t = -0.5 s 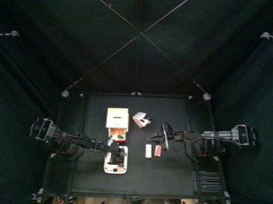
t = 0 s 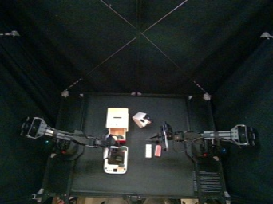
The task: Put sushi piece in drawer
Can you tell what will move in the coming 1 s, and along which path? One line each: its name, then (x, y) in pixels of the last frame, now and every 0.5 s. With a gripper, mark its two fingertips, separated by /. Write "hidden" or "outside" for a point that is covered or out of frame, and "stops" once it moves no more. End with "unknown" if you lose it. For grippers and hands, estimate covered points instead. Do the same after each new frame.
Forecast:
robot's left gripper: (123, 147)/(122, 154) (117, 132)/(118, 138) (114, 131)/(115, 137)

